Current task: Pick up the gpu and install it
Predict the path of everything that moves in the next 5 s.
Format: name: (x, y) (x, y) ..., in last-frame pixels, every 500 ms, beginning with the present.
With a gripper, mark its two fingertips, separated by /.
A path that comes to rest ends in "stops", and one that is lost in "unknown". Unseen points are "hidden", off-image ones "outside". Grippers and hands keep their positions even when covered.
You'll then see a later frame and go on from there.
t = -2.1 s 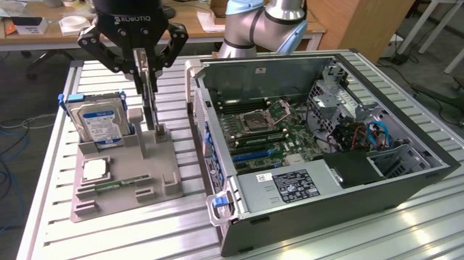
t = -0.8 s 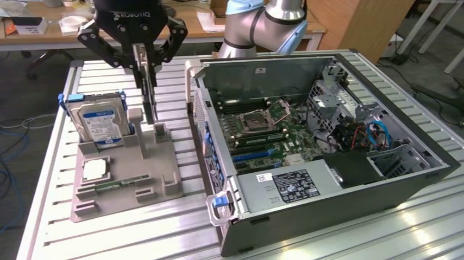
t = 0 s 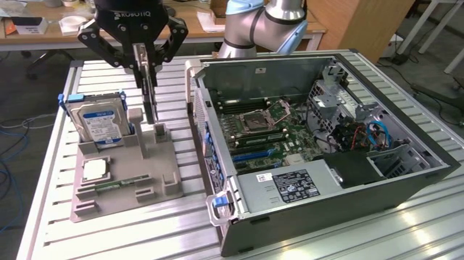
black graphics card: (147, 86) (149, 86) (151, 85) (154, 85) (156, 85) (158, 84) (160, 84) (162, 84) stops
gripper: (152, 87)/(141, 88) (154, 87)/(143, 88) (157, 86)/(146, 88) (158, 86)/(147, 87) (159, 86)/(149, 87) (162, 86)/(151, 87) (164, 86)/(153, 87) (166, 85)/(155, 87) stops

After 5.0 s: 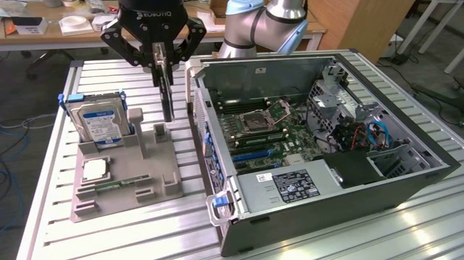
black graphics card: (165, 84) (167, 84) (168, 83) (170, 83) (171, 83) (172, 83) (174, 83) (176, 83) (178, 83) (181, 83) (183, 83)
gripper: (168, 85)/(158, 86) (170, 85)/(160, 86) (172, 85)/(161, 86) (173, 85)/(162, 86) (173, 85)/(163, 86) (175, 85)/(164, 86) (177, 84)/(166, 86) (178, 84)/(168, 85) (180, 84)/(170, 85) stops

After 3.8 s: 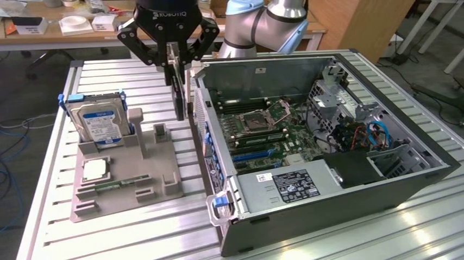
black graphics card: (178, 83) (180, 83) (182, 83) (184, 83) (186, 82) (188, 82) (191, 82) (193, 82) stops
gripper: (180, 84)/(169, 85) (181, 84)/(171, 85) (183, 84)/(172, 86) (184, 85)/(174, 86) (187, 84)/(177, 85) (190, 84)/(180, 85) (192, 84)/(182, 85) (195, 84)/(185, 85) (196, 83)/(186, 85) stops

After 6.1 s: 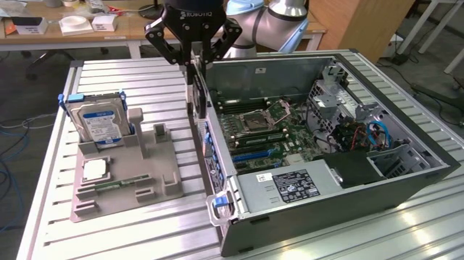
black graphics card: (199, 82) (201, 81) (202, 81) (203, 81) (205, 81) (208, 81) (210, 81) (212, 80) (214, 80) stops
gripper: (200, 83)/(190, 84) (201, 83)/(192, 84) (203, 83)/(193, 84) (204, 83)/(194, 84) (206, 83)/(196, 84) (208, 82)/(198, 83) (210, 82)/(201, 83) (212, 82)/(203, 83) (214, 82)/(205, 83) stops

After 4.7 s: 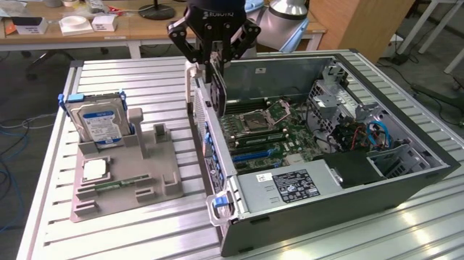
black graphics card: (217, 80) (218, 80) (220, 80) (221, 79) (223, 79) (225, 79) (227, 79) (229, 79) (231, 79) (233, 79) (235, 79)
gripper: (216, 82)/(207, 83) (218, 81)/(209, 82) (220, 81)/(210, 82) (221, 81)/(211, 82) (222, 81)/(213, 82) (224, 81)/(215, 82) (226, 81)/(217, 82) (228, 80)/(219, 82) (231, 80)/(221, 81) (233, 80)/(224, 81) (235, 80)/(225, 81)

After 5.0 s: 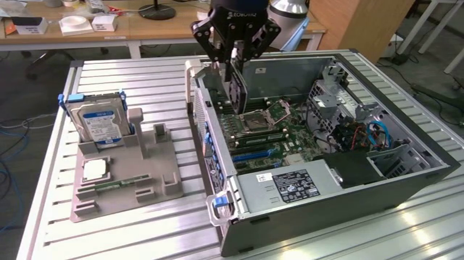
black graphics card: (235, 79) (236, 79) (237, 79) (239, 79) (242, 78) (246, 78) (252, 78) (254, 78) (256, 78) stops
gripper: (235, 80)/(225, 81) (236, 80)/(227, 81) (237, 80)/(228, 81) (238, 80)/(229, 81) (240, 79)/(231, 81) (243, 79)/(234, 80) (250, 79)/(241, 80) (252, 79)/(243, 80) (254, 78)/(245, 79) (257, 78)/(248, 79) (258, 78)/(250, 79)

